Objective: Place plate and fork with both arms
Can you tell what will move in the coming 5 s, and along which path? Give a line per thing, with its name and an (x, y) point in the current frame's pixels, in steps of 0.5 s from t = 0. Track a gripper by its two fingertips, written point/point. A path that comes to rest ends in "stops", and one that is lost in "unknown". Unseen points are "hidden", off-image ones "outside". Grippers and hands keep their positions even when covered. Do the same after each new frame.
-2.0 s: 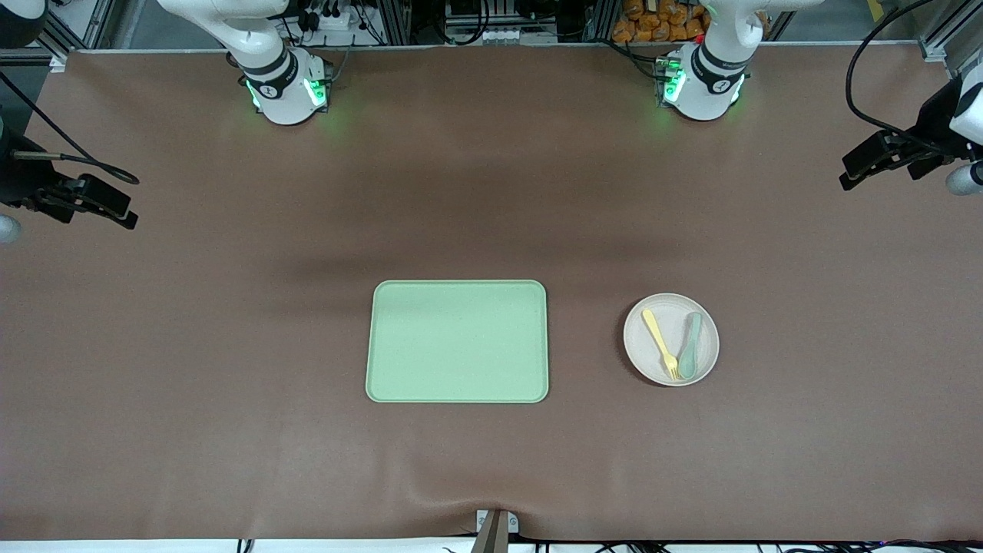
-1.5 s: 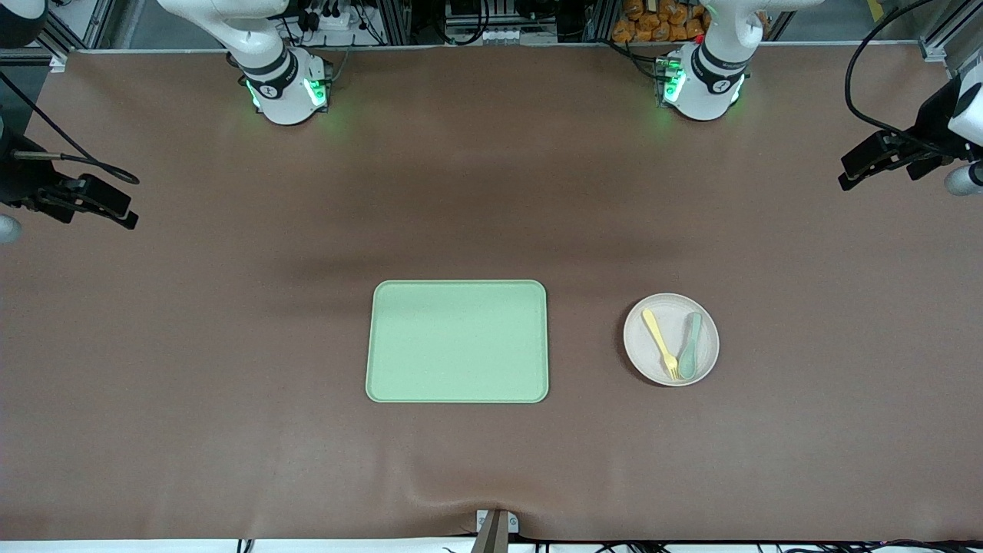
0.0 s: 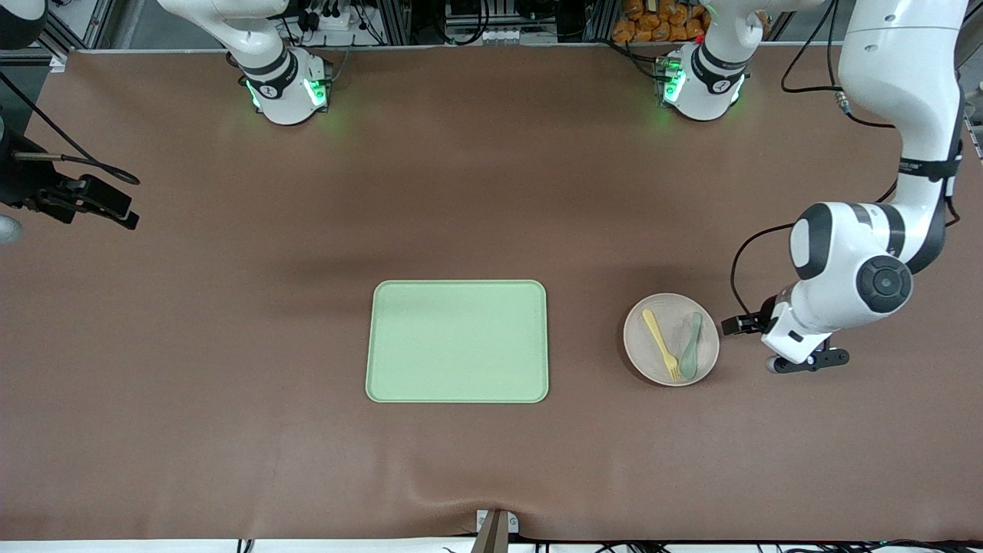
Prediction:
round beige plate: (671, 339) (671, 339) (671, 339) (671, 339) (673, 346) (670, 347) (636, 358) (569, 354) (513, 345) (488, 341) (487, 344)
yellow fork: (660, 344) (660, 344) (660, 344) (660, 344) (664, 349) (662, 352) (627, 361) (560, 357) (506, 348) (482, 345) (481, 347)
pale green spoon: (690, 346) (690, 346) (690, 346) (690, 346) (694, 350) (691, 353) (659, 360) (592, 357) (535, 350) (508, 346) (507, 348)
robot's left gripper: (727, 331)/(768, 325) (713, 340)/(745, 336) (705, 341)/(729, 338) (707, 340)/(724, 338) (713, 340)/(716, 339) (711, 343)/(713, 342) (692, 351)/(693, 351) (618, 345)/(620, 345) (555, 340)/(557, 340) (529, 335)/(530, 335) (525, 339)/(534, 339)
robot's right gripper: (75, 218)/(134, 223) (76, 218)/(134, 223) (77, 218)/(135, 223) (79, 214)/(137, 220) (80, 214)/(139, 219) (82, 213)/(141, 217) (82, 212)/(141, 217) (82, 212)/(140, 217) (81, 211)/(139, 216) (79, 210)/(137, 216) (96, 217)/(153, 221)

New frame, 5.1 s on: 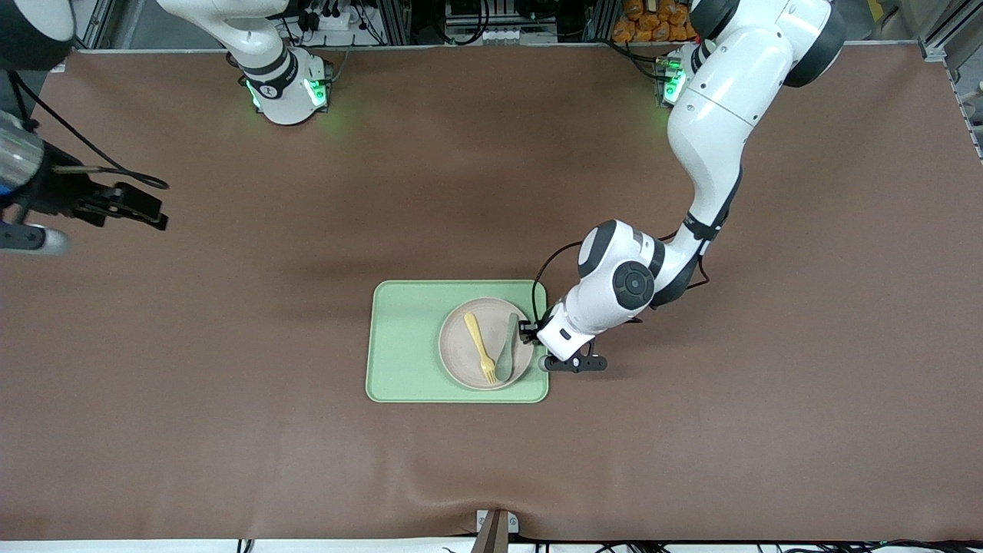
robot's left gripper: (523, 339)/(536, 339) (522, 345)/(562, 346) (615, 330)/(662, 328) (729, 290)/(783, 282) (781, 254)/(837, 243) (805, 232)/(866, 223) (810, 216)/(873, 206) stops
robot's right gripper: (107, 221)/(164, 224) (198, 269)/(254, 263) (288, 318)/(340, 307) (393, 346)/(440, 332) (432, 361)/(472, 347) (448, 353)/(483, 338) (453, 348)/(483, 335) (453, 348)/(482, 335) (455, 347)/(479, 335) (464, 343)/(473, 339) (461, 339)/(469, 336)

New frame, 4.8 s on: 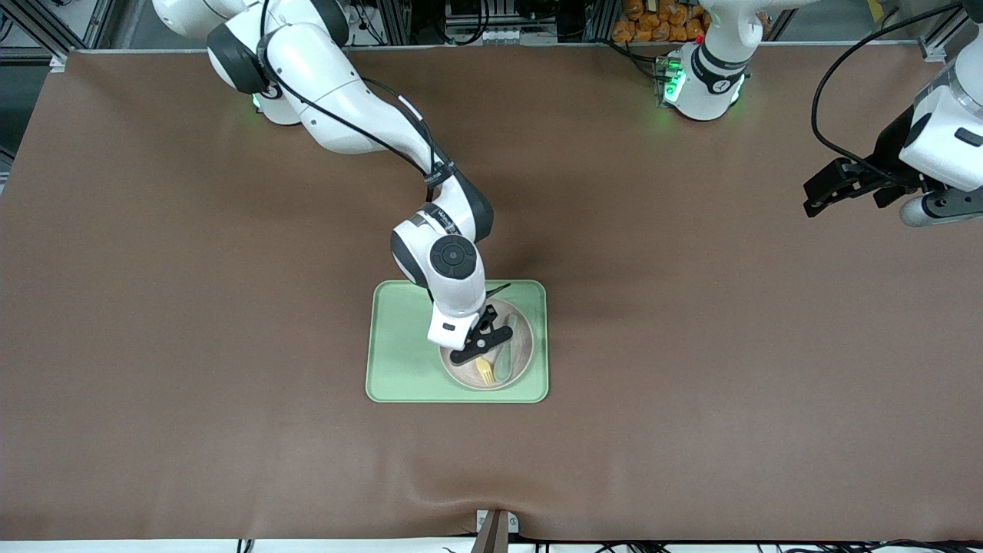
yellow fork: (476, 350) (463, 357) (408, 374) (407, 357) (413, 352) stops
robot's right gripper: (463, 342)/(471, 338) (456, 344)/(464, 340) (395, 360)/(404, 359) (402, 341)/(411, 341) (407, 337)/(419, 338) (374, 344)/(415, 346) (270, 367)/(318, 363) (184, 347)/(237, 337) (95, 277)/(156, 268) (70, 214)/(132, 208) (73, 216)/(135, 211)

